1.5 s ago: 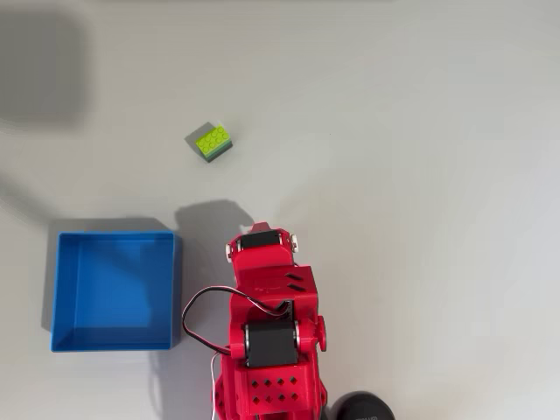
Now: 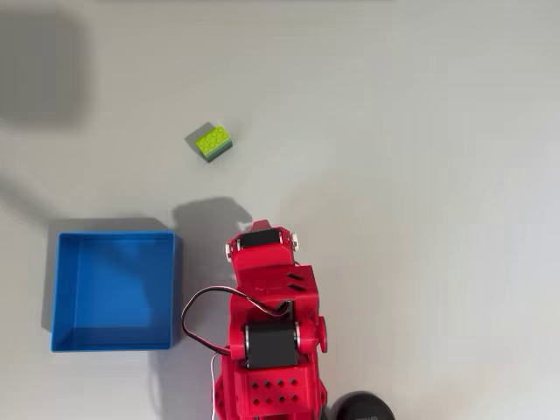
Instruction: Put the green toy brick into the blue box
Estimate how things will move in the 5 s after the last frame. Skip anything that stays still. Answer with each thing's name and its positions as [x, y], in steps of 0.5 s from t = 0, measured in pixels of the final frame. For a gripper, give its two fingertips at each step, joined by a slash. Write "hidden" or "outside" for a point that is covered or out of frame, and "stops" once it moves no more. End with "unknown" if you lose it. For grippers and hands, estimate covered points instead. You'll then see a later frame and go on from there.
green toy brick: [214, 144] [214, 144] [214, 144] hidden hidden hidden hidden hidden hidden [123, 274] [129, 283]
red robot gripper: [260, 220]/[261, 228] [247, 212]/[249, 220] [225, 178]/[230, 198] [211, 136]/[221, 173] [210, 129]/[219, 163] [211, 133]/[218, 157] [199, 144]/[206, 162] [169, 165]/[178, 183] [138, 198]/[151, 215] [113, 268]/[134, 281] [119, 276]/[142, 291]

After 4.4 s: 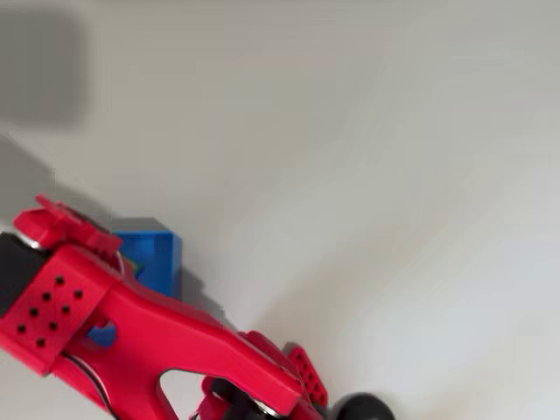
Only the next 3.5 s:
green toy brick: [122, 272] [130, 283] [123, 287] [119, 290] stops
red robot gripper: [111, 266]/[132, 279] [120, 276]/[141, 290] [114, 276]/[145, 295] [136, 259]/[167, 279] [200, 216]/[215, 232] [253, 190]/[255, 200] [261, 221]/[262, 228] [262, 220]/[263, 228]

